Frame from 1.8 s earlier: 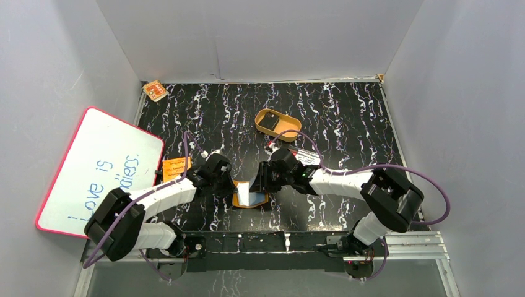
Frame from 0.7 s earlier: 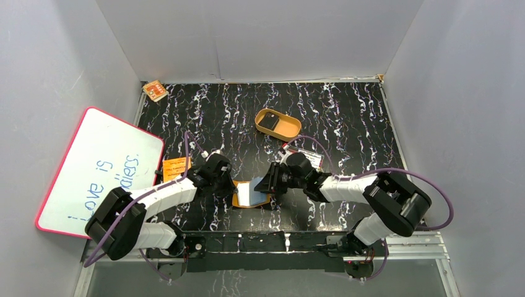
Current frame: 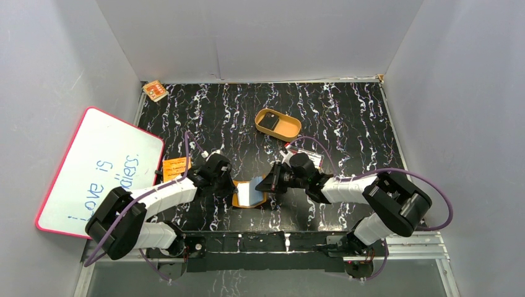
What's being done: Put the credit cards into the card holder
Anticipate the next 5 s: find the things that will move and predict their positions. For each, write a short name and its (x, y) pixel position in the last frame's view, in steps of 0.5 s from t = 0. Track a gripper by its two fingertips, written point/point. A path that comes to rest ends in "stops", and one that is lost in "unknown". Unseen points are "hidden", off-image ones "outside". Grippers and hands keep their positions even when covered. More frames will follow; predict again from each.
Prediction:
robot's left gripper: (237, 190)/(237, 190) (237, 190)/(237, 190) (237, 190)/(237, 190) (238, 190)/(238, 190) (238, 190)/(238, 190) (239, 189)/(239, 189) (237, 189)/(238, 189) (227, 189)/(236, 186) (235, 177)/(243, 173) (241, 180)/(246, 178) (241, 185)/(243, 184)
robot's right gripper: (256, 187)/(257, 187) (259, 189)/(263, 191) (261, 189)/(267, 190) (260, 190)/(265, 192) (254, 189)/(259, 191) (247, 189)/(252, 191) stops

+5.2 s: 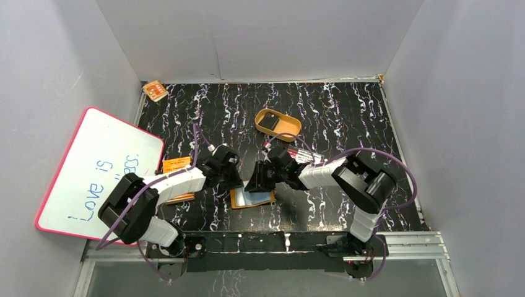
robot's left gripper: (241, 185)/(243, 184) (242, 184)/(242, 184) (242, 184)/(242, 184) (233, 187)/(244, 184) (232, 179)/(250, 173) (233, 189)/(242, 187) (240, 182)/(244, 182) (230, 175)/(246, 173) (255, 169)/(260, 168) (247, 191)/(248, 191) (246, 187)/(252, 185)
robot's right gripper: (245, 189)/(250, 190) (251, 186)/(255, 187) (257, 189)/(258, 190) (259, 190)/(259, 190) (259, 190)/(259, 190) (260, 190)/(260, 190) (267, 194)/(267, 194) (268, 194)/(270, 194) (267, 194)/(270, 194) (267, 192)/(269, 192) (271, 147)/(278, 149)

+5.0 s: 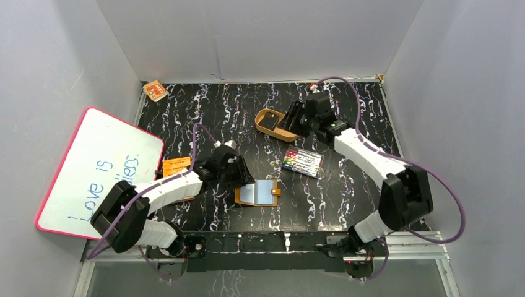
robot's right gripper: (278, 125)/(289, 130) (276, 115)/(287, 122) (273, 117)/(284, 124) (274, 120)/(279, 123) (275, 121)/(277, 122) (277, 123)/(278, 124) stops

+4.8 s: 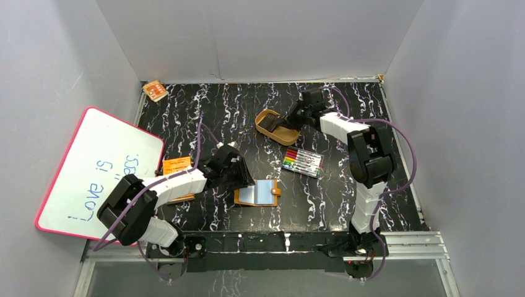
black credit card: (275, 123) (275, 123) (276, 123) (280, 126) (286, 139) (284, 152) (278, 155) stops
robot's left gripper: (249, 185)/(254, 183) (249, 184)/(254, 183) (247, 185)/(256, 182) (246, 181)/(260, 176) (245, 168)/(260, 161) (249, 152)/(264, 148) (262, 152)/(272, 152) (270, 156)/(275, 156) (274, 155)/(274, 155) stops
robot's right gripper: (279, 123)/(279, 123) (281, 123)/(281, 123) (282, 122)/(282, 122) (287, 130)/(287, 130) (293, 146)/(293, 146) (289, 155)/(289, 155) (286, 156)/(286, 156) stops

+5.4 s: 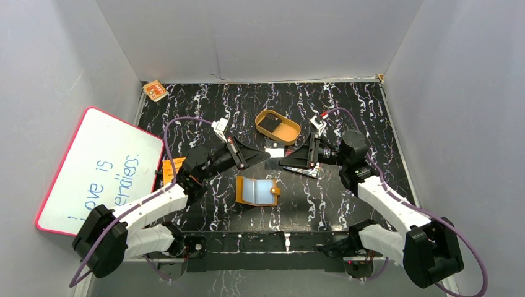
black credit card: (275, 157) (275, 157) (276, 161) (263, 185) (264, 189) (264, 191) (262, 195) (260, 196) (259, 190) stops
robot's left gripper: (270, 155)/(270, 155) (269, 156)/(269, 156) (249, 167)/(259, 166) (236, 184)/(252, 181) (231, 196)/(245, 192) (232, 197)/(244, 194) (233, 198)/(242, 195) (234, 197)/(238, 196) stops
robot's right gripper: (281, 160)/(281, 162) (277, 159)/(278, 159) (279, 165)/(279, 165) (266, 187)/(266, 187) (267, 192)/(267, 192) (266, 194)/(266, 194) (265, 197)/(265, 197) (262, 196)/(262, 196) stops

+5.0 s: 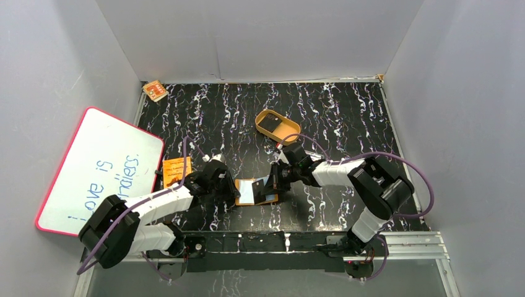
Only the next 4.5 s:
orange card holder: (256, 191) (256, 190) (256, 190) (256, 189) (256, 189) (257, 191) (259, 192) (262, 191) (264, 190) (266, 189)
robot's right gripper: (262, 193)/(262, 193) (260, 192)/(260, 192) (258, 190)/(258, 190) (256, 191)/(256, 191) (254, 192)/(254, 192) (252, 194)/(255, 196) (253, 193)/(258, 195) (253, 193)/(259, 194) (251, 193)/(260, 193) (256, 189)/(266, 189)

